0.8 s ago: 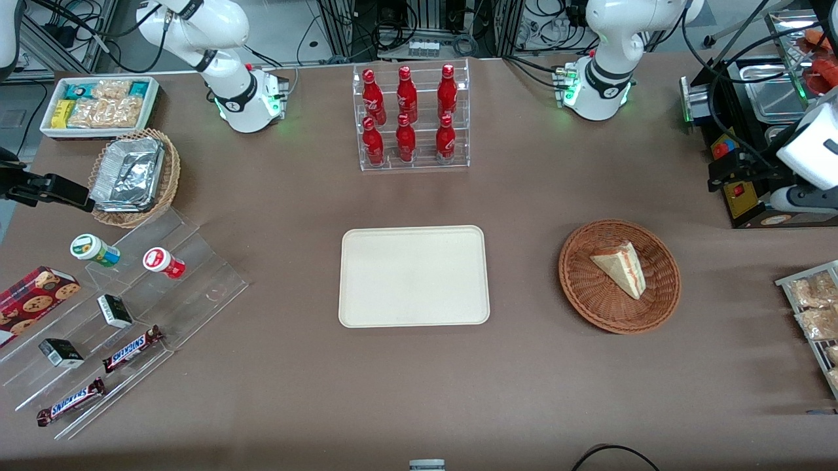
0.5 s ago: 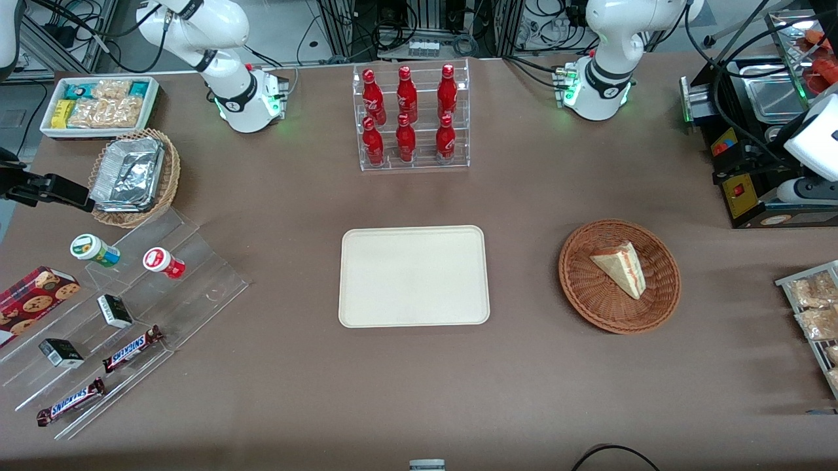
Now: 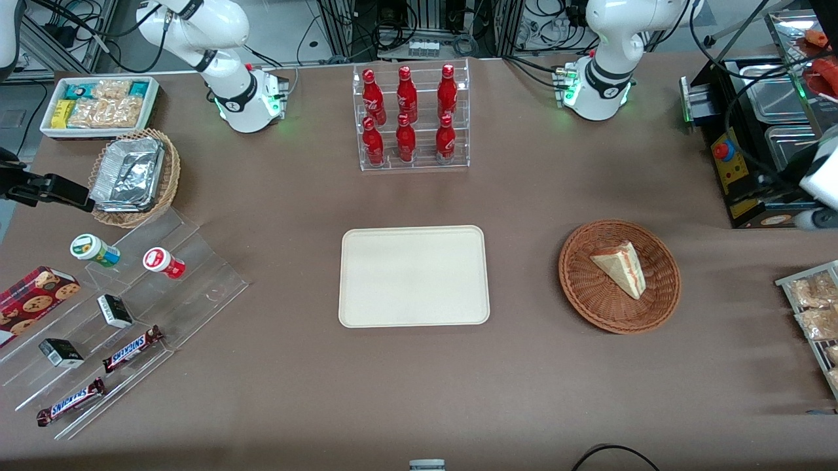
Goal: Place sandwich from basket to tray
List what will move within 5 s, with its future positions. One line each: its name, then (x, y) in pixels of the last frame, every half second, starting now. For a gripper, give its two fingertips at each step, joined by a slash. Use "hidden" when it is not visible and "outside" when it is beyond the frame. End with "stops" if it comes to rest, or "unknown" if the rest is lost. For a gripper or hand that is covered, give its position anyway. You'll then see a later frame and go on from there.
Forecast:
triangular sandwich: (622, 268) (622, 268) (622, 268) (622, 268) (622, 268) (622, 268) (623, 271) (613, 273) (556, 274) (487, 276) (451, 276)
gripper: (734, 200)/(788, 197) (681, 236)/(724, 220) (639, 245)/(677, 230) (630, 256)/(661, 237) (620, 265)/(649, 245) (616, 261)/(638, 245) (622, 257)/(630, 251) (618, 250)/(624, 247) (557, 245)/(563, 243) (478, 246)/(484, 246) (453, 254)/(459, 254)

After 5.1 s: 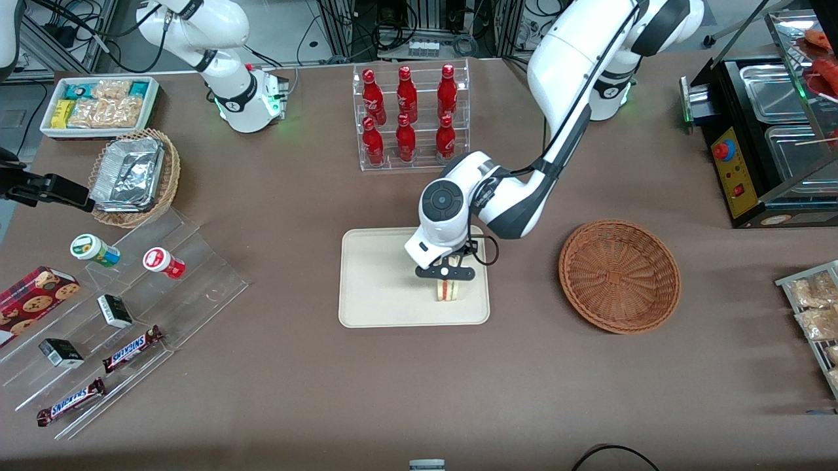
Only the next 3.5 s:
gripper: (451, 254)/(456, 254) (447, 254)/(456, 255) (434, 254)/(467, 255) (429, 259)/(466, 256) (494, 274)/(534, 268) (583, 259)/(627, 255) (631, 212)/(681, 209) (673, 173)/(727, 171)

